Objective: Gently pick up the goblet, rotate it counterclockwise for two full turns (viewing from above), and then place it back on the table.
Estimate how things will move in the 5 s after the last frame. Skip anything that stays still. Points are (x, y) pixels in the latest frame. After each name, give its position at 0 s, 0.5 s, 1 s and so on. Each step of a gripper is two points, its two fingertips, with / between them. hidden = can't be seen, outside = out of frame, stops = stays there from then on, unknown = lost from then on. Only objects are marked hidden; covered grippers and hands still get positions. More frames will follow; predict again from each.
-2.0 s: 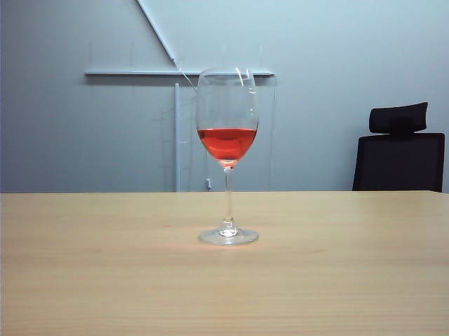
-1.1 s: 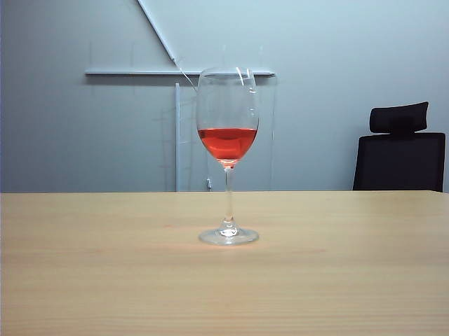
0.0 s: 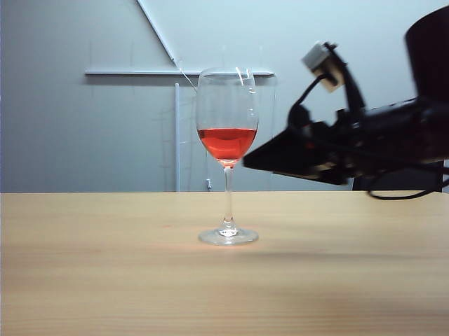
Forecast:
wine glass with red liquid: (227, 153) (227, 153) (227, 153) (225, 152) (227, 150) (227, 149) (237, 144) (242, 132) (241, 119) (223, 91) (238, 56)
robot's right gripper: (247, 161)/(275, 168) (222, 178)/(252, 182) (203, 182)/(233, 185) (207, 175)/(225, 177) (213, 174)/(219, 175) (215, 175)/(217, 175) (221, 161)/(223, 162) (228, 160)/(230, 162) (233, 149)/(235, 149) (200, 134)/(203, 133) (221, 84)/(224, 85)

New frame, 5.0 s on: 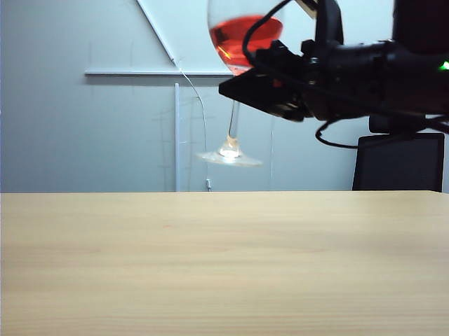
wine glass with red liquid: (241, 54) (244, 76) (222, 139) (209, 145) (201, 128) (197, 88) (234, 76) (238, 84) (214, 135) (207, 147) (205, 152)
robot's right gripper: (223, 86)/(225, 87) (229, 94)/(232, 96) (208, 166)/(211, 167) (201, 176)/(204, 177) (202, 160)/(205, 159) (197, 118)/(200, 117) (219, 107)/(222, 108) (220, 113)/(223, 115) (199, 166)/(202, 166) (194, 174)/(197, 174) (191, 179)/(196, 179)

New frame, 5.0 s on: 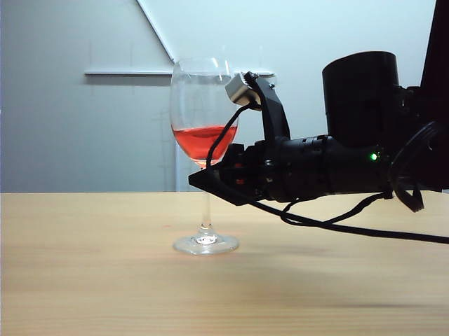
robot's right gripper: (191, 179)/(196, 179) (188, 179)/(202, 177) (252, 173)/(284, 170) (332, 111)/(333, 111) (342, 106)/(343, 106) (342, 106)/(343, 106) (412, 29)/(412, 29) outside outside outside outside

